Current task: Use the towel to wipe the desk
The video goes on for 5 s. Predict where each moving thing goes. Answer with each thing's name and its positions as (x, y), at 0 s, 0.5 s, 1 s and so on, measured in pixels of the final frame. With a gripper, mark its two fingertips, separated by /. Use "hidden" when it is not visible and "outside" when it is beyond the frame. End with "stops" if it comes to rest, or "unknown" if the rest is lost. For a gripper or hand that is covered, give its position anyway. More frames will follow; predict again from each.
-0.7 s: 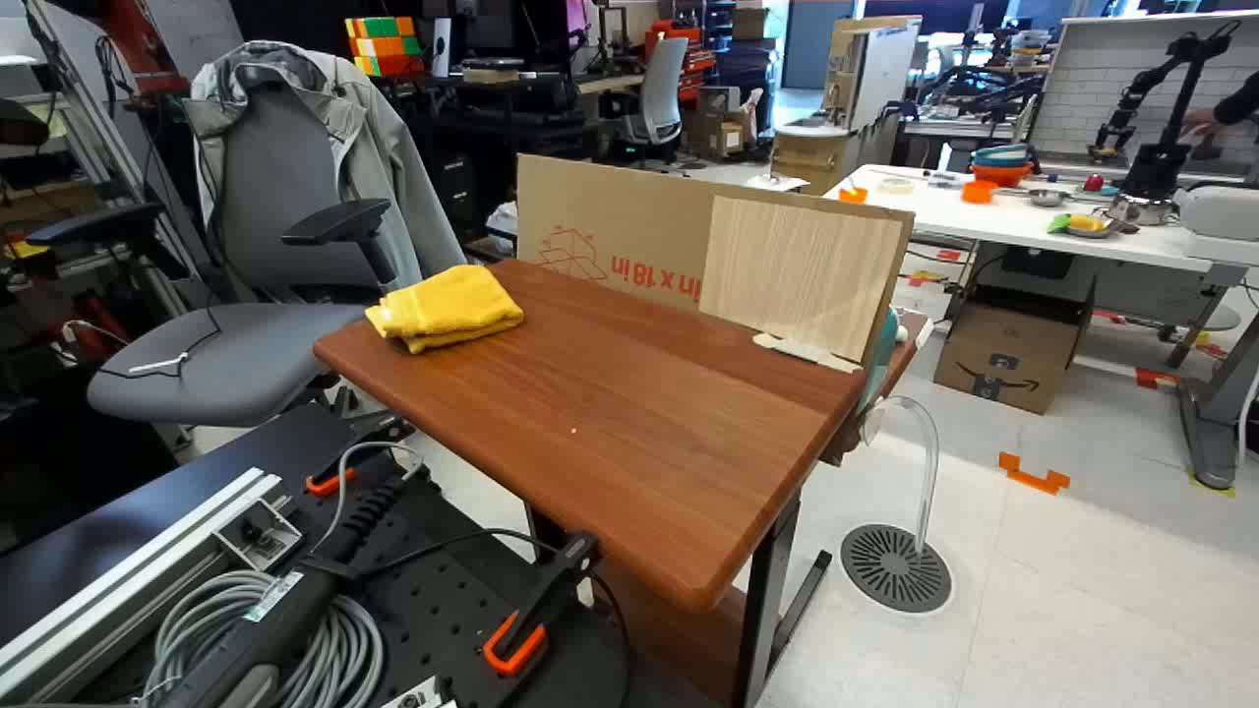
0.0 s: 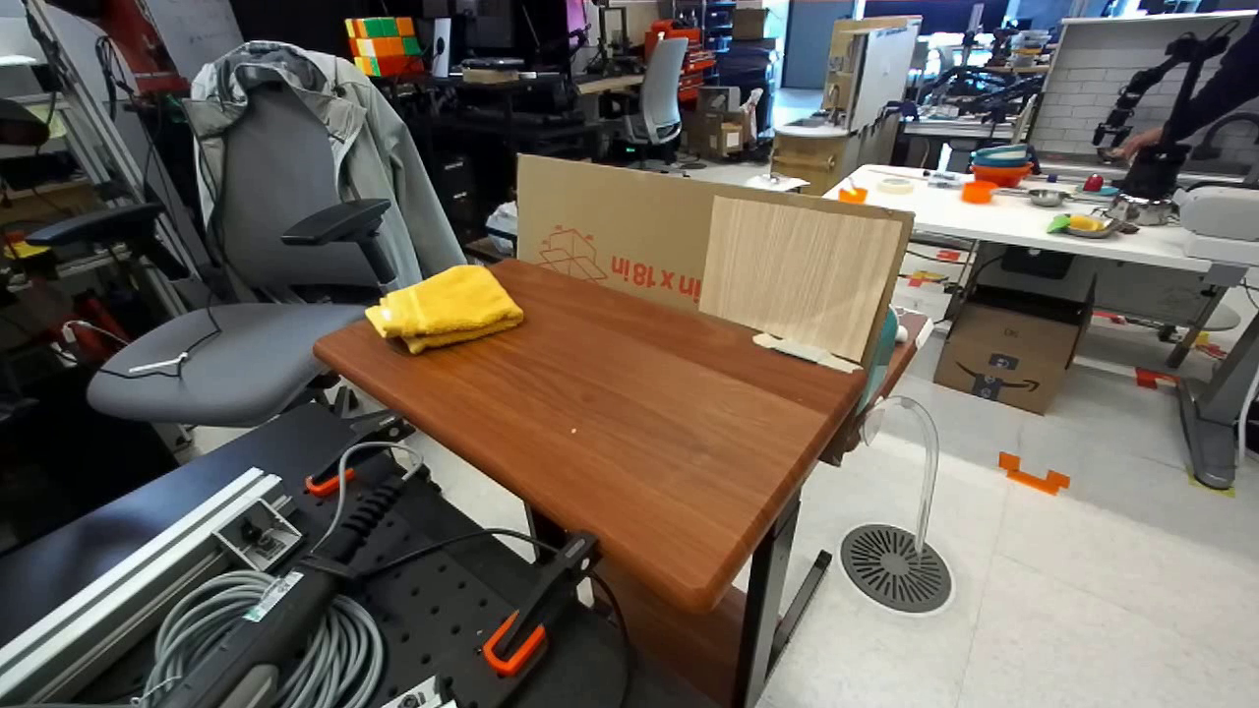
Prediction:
folded yellow towel: (447, 309) (447, 309) (447, 309) (447, 309) (447, 309) (447, 309) (458, 305) (497, 320) (522, 329) (554, 333) (586, 337)
gripper: outside (531, 33)/(446, 17) (514, 131)/(440, 117) (519, 151)/(451, 133) (445, 225)/(389, 205) (456, 299)/(408, 280) (478, 331)/(438, 313) (531, 334)/(494, 313) (554, 334)/(517, 311) (563, 332)/(526, 310) (585, 355)/(553, 332)

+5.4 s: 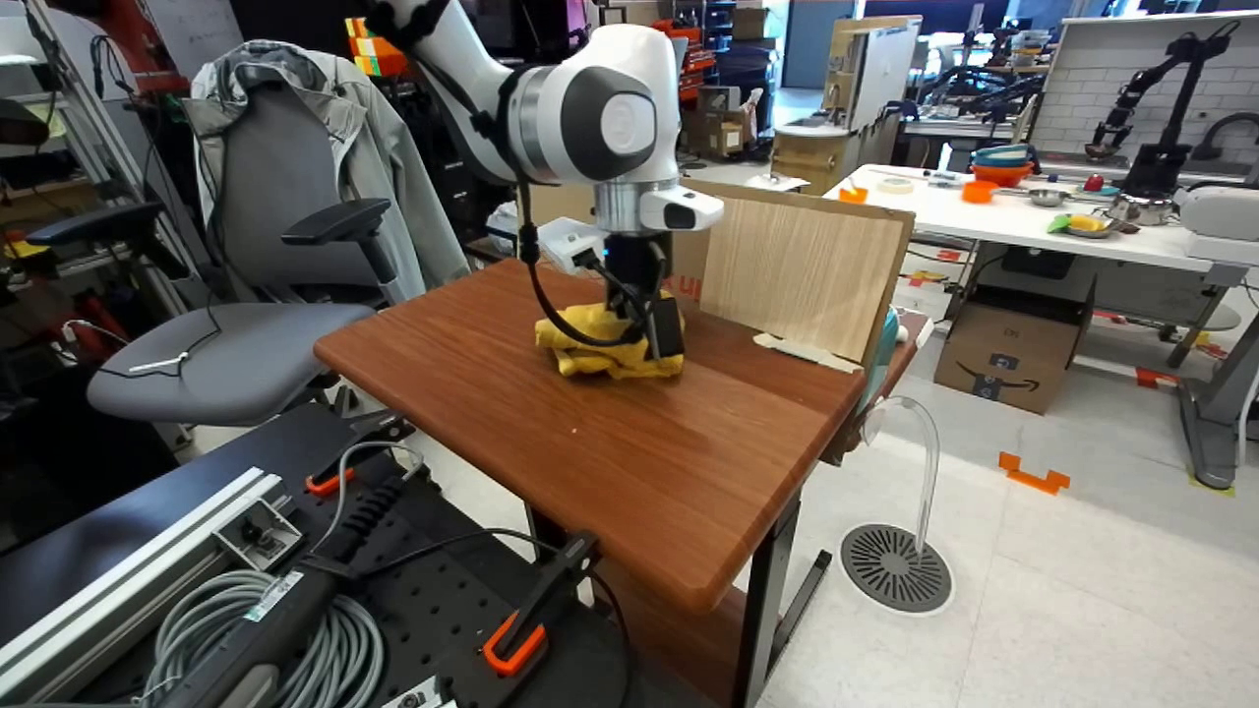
folded yellow towel: (612, 340) (675, 379) (612, 391) (506, 379) (459, 342) (490, 304) (559, 309) (620, 374) (649, 492) (668, 541) (674, 513)
gripper: (655, 380)/(628, 353) (740, 443)/(719, 404) (653, 448)/(631, 412) (558, 416)/(528, 392) (509, 358)/(471, 352) (539, 311)/(507, 307) (602, 312)/(571, 306) (677, 378)/(647, 366) (699, 509)/(670, 475) (759, 640)/(710, 568) (739, 563)/(687, 500)

